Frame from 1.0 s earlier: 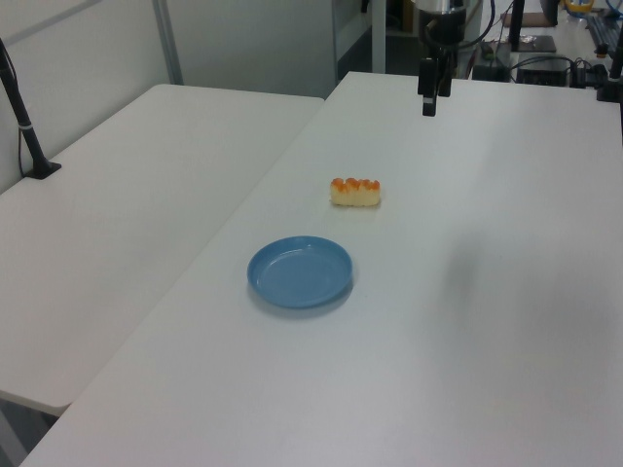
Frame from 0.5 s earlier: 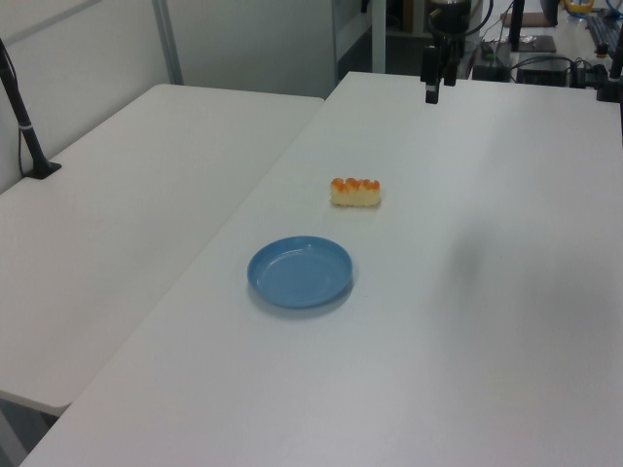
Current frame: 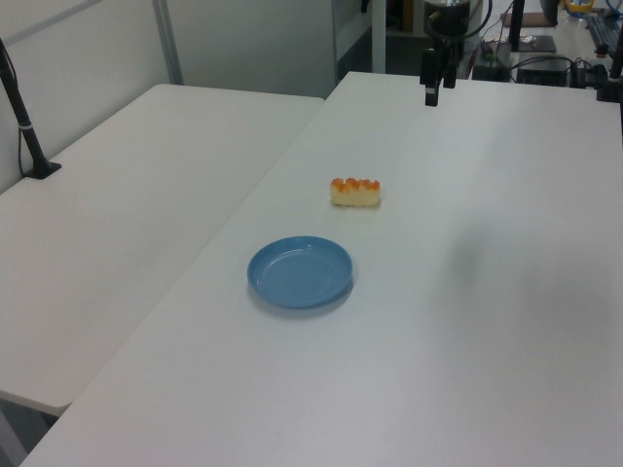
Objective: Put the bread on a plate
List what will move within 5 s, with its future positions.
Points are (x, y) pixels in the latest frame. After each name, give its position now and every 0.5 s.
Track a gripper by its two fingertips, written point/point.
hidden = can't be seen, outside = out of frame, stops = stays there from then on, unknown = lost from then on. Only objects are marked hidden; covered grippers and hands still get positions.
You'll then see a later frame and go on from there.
bread with orange top: (355, 193) (355, 193) (355, 193) (355, 193) (355, 193) (353, 193) (332, 184) (304, 218) (302, 252) (305, 270) (305, 270)
gripper: (448, 89)/(431, 105) (436, 94)/(422, 111) (408, 116)/(394, 134) (375, 158)/(364, 178) (369, 174)/(359, 196) (361, 191)/(354, 207) (341, 182)/(333, 196) (313, 217)/(303, 232) (312, 247)/(299, 265) (311, 229)/(291, 253) (379, 134)/(357, 153)

